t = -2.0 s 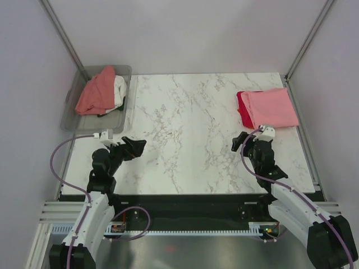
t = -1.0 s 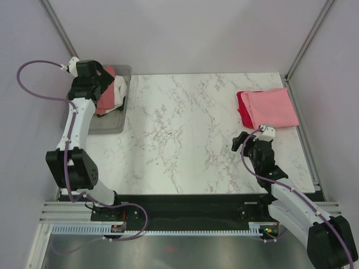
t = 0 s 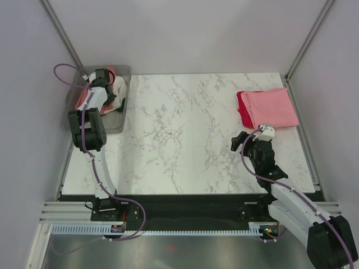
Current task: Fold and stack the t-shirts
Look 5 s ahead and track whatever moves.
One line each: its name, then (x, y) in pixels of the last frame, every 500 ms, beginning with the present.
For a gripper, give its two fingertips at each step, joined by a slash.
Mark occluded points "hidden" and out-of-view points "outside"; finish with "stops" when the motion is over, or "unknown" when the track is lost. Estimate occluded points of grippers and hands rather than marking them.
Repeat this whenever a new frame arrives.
salmon red t-shirt: (98, 94) (102, 93) (140, 90) (198, 107) (201, 140) (202, 141) (202, 142) (202, 146) (195, 149) (191, 151) (189, 146)
white t-shirt: (111, 95) (106, 104) (103, 110) stops
robot's left gripper: (108, 103)/(108, 103) (87, 82)/(87, 82) (144, 42)/(144, 42) (145, 119)/(157, 106) (157, 134)/(173, 129) (185, 139)/(200, 143) (199, 143)/(210, 148) (192, 145)/(192, 145) (173, 129)/(173, 129) (170, 128)/(170, 128) (164, 129)/(164, 129)
robot's right gripper: (232, 138)/(249, 142) (231, 139)/(248, 142) (231, 139)/(247, 142) (232, 138)/(249, 141) (230, 143)/(240, 145) (234, 142)/(244, 144) (236, 142)/(245, 144) (233, 142)/(243, 145) (233, 142)/(233, 142) (229, 145)/(239, 148) (233, 141)/(233, 141)

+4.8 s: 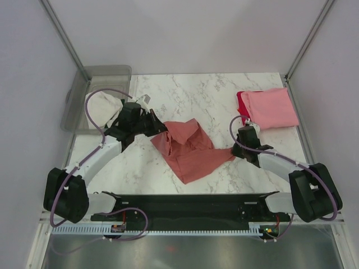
salmon red t-shirt: (190, 151) (187, 135) (195, 150) (192, 151) (192, 151) (193, 151) (194, 151) (208, 155) (221, 158) (220, 158) (198, 155)
robot's left gripper: (167, 128)/(167, 128) (143, 124)/(143, 124) (147, 139)/(147, 139) (140, 142)/(155, 136) (138, 147)/(153, 141) (139, 145)/(154, 140) (142, 147)/(157, 142) (143, 151)/(157, 146) (170, 155)/(186, 156) (182, 155)/(182, 155) (152, 140)/(152, 140)
robot's right gripper: (233, 151)/(233, 151) (240, 117)/(240, 117) (241, 108)/(257, 113) (217, 145)/(228, 145) (211, 147)/(227, 147) (197, 154)/(209, 152) (204, 158)/(204, 158) (237, 158)/(237, 158) (234, 163)/(234, 163) (232, 161)/(232, 161) (224, 160)/(234, 162)

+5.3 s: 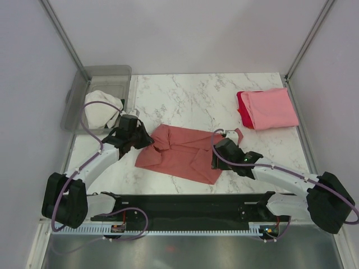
salmon red t-shirt: (186, 152) (186, 152) (194, 151) (196, 155) (196, 154) (196, 154) (196, 154) (196, 154) (196, 154) (197, 153) (200, 153)
robot's left gripper: (153, 141)/(153, 141) (152, 141)/(152, 141) (152, 141)/(152, 141) (146, 143)/(146, 143) (141, 143)/(141, 143) (135, 141)/(145, 135) (139, 143)/(149, 138) (140, 142)/(149, 137) (141, 144)/(150, 139) (146, 145)/(149, 144) (134, 139)/(134, 139)
robot's right gripper: (212, 163)/(225, 163) (192, 166)/(201, 163) (210, 157)/(210, 157) (244, 158)/(245, 158) (251, 160)/(255, 164) (239, 150)/(248, 154) (246, 146)/(254, 151) (245, 153)/(251, 157) (248, 150)/(248, 150) (253, 146)/(253, 146) (266, 146)/(266, 146)

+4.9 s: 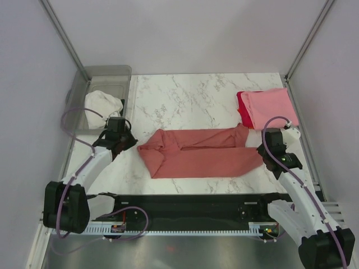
salmon red t-shirt: (200, 152) (201, 153) (201, 153) (196, 153) (197, 154) (197, 154) (197, 154) (193, 148) (185, 121) (188, 149) (189, 145)
robot's left gripper: (135, 141)/(135, 141) (157, 138)/(175, 137) (160, 145)/(160, 145) (124, 139)/(136, 132) (146, 140)/(157, 138) (152, 143)/(158, 142) (154, 140)/(154, 140) (153, 125)/(153, 125) (117, 89)/(117, 89) (74, 101)/(74, 101) (146, 55)/(146, 55)
robot's right gripper: (264, 147)/(264, 147) (262, 146)/(262, 146) (260, 146)/(260, 146) (266, 148)/(266, 148) (265, 148)/(265, 148) (264, 148)/(264, 148) (262, 148)/(262, 148) (256, 134)/(256, 134) (276, 101)/(276, 101) (309, 120)/(309, 120) (264, 78)/(264, 78)

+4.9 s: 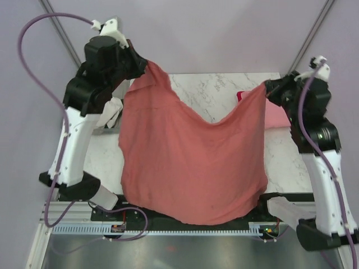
salmon red t-shirt: (191, 157) (178, 62) (188, 94) (191, 118) (190, 127) (190, 128) (190, 126) (187, 121) stops
robot's left gripper: (145, 60)/(145, 60) outside (150, 88)/(150, 88) (144, 129)/(144, 129) (150, 153)/(150, 153) (155, 152)/(155, 152) (152, 146)/(152, 146) (139, 132)/(139, 132) (138, 120)/(138, 120) (137, 118)/(137, 118) (131, 117)/(143, 112)
robot's right gripper: (268, 81)/(268, 81) (271, 29)/(271, 29) (244, 108)/(244, 108) (248, 141)/(248, 141) (250, 156)/(250, 156) (254, 152)/(254, 152) (254, 152)/(254, 152) (250, 137)/(250, 137) (247, 126)/(247, 126) (244, 122)/(244, 122) (238, 114)/(246, 118)

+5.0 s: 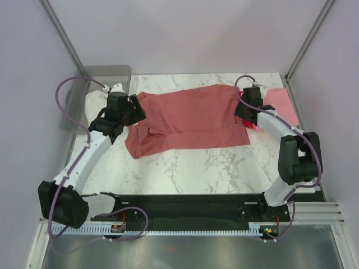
folded pink t-shirt: (270, 108) (275, 108) (280, 108) stops
robot's left gripper: (131, 117)/(144, 112) (133, 131)/(148, 127) (133, 140)/(148, 135) (133, 144)/(149, 139) (133, 143)/(148, 138) (134, 144)/(147, 139) (136, 145)/(145, 142) (137, 151)/(144, 148) (139, 152)/(139, 152) (126, 148)/(127, 147) (119, 149)/(130, 144)
robot's right gripper: (237, 113)/(246, 116) (239, 111)/(245, 114) (242, 109)/(252, 115) (237, 117)/(246, 120) (236, 125)/(244, 128) (242, 126)/(242, 126) (242, 125)/(242, 125) (242, 125)/(242, 125) (245, 126)/(245, 126) (247, 126)/(247, 126) (249, 125)/(249, 125)

